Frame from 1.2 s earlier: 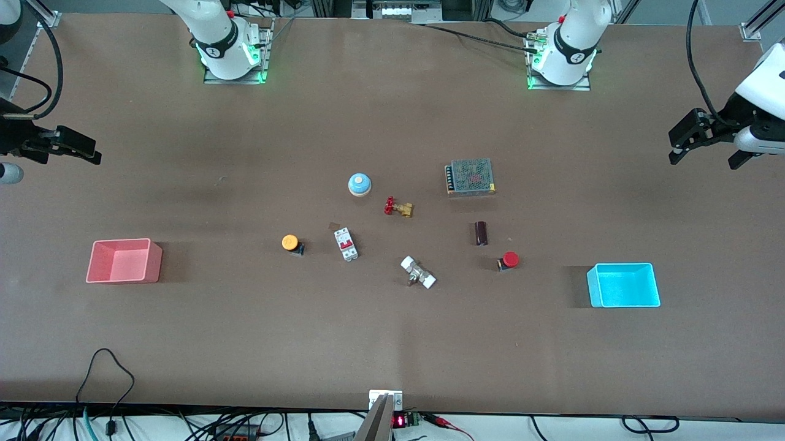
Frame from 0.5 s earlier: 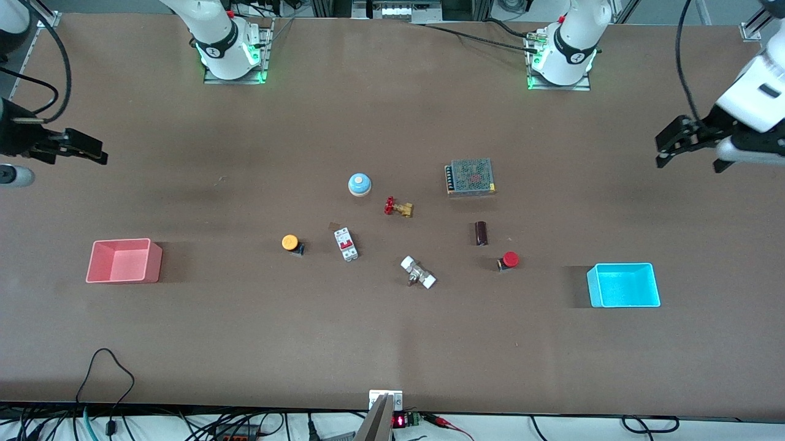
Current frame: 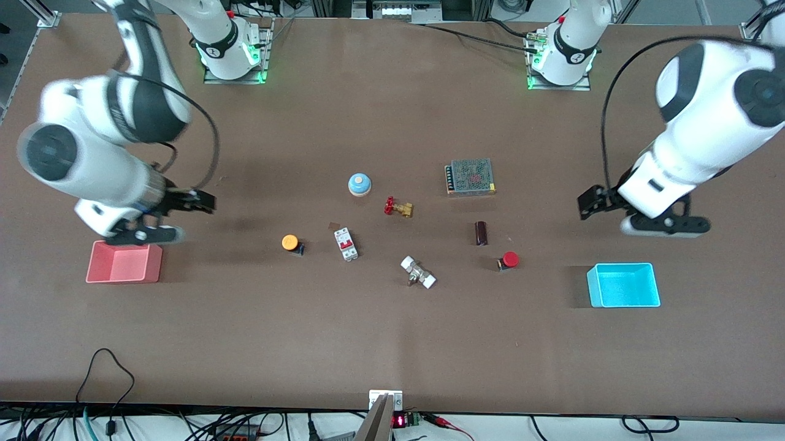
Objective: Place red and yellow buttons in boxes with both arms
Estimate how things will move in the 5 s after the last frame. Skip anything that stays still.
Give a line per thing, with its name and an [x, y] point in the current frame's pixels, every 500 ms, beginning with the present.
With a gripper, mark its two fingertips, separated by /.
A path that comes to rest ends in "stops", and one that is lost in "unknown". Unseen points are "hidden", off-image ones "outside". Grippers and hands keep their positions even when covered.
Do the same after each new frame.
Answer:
yellow push button: [292, 244] [292, 244] [292, 244] hidden hidden hidden hidden hidden [283, 252] hidden [87, 252]
red push button: [508, 261] [508, 261] [508, 261] [508, 261] [508, 261] [533, 272] [574, 281] [622, 283] [630, 281] [620, 281] [618, 279]
robot's left gripper: [582, 217]/[625, 218] [530, 254]/[566, 252] [498, 265]/[532, 260] [497, 265]/[527, 260] [504, 265]/[518, 262] [514, 272]/[528, 270] [571, 284]/[587, 281] [626, 288]/[644, 287] [622, 283]/[638, 283] [616, 283]/[631, 283] [615, 287]/[640, 287]
robot's right gripper: [168, 212]/[208, 210] [236, 238]/[274, 232] [262, 249]/[296, 240] [268, 252]/[301, 243] [274, 250]/[306, 240] [275, 249]/[306, 240] [278, 249]/[303, 241] [284, 247]/[301, 242] [228, 261]/[247, 260] [108, 249]/[129, 250] [86, 249]/[106, 249]

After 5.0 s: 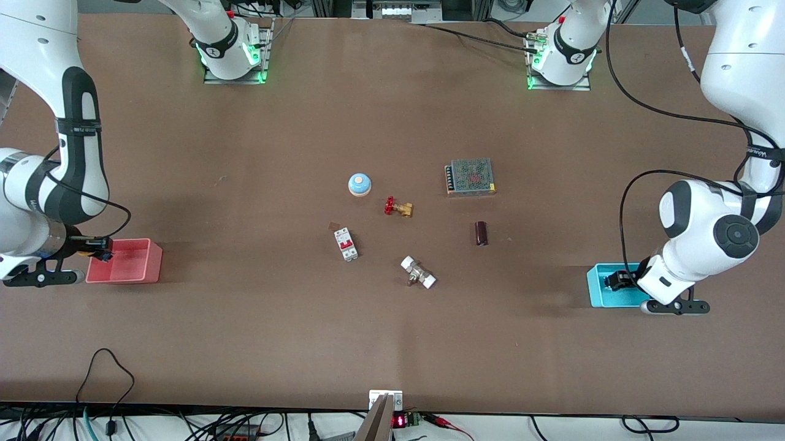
yellow push button: [87, 252] [101, 257] [110, 259] [116, 260] [120, 261] stops
robot's left gripper: [615, 288]/[641, 288] [630, 282]/[669, 283] [651, 244]/[701, 244] [665, 211]/[719, 209] [676, 200]/[732, 199] [681, 172]/[739, 172] [683, 160]/[739, 162] [673, 156]/[726, 159] stops
robot's right gripper: [86, 249]/[107, 249] [99, 254]/[118, 252] [105, 257]/[124, 254] [113, 260]/[131, 256] [115, 261]/[133, 257] [113, 262]/[137, 257] [97, 268]/[133, 260] [82, 243]/[119, 238] [114, 225]/[152, 226] [71, 200]/[113, 202] [44, 186]/[92, 188]

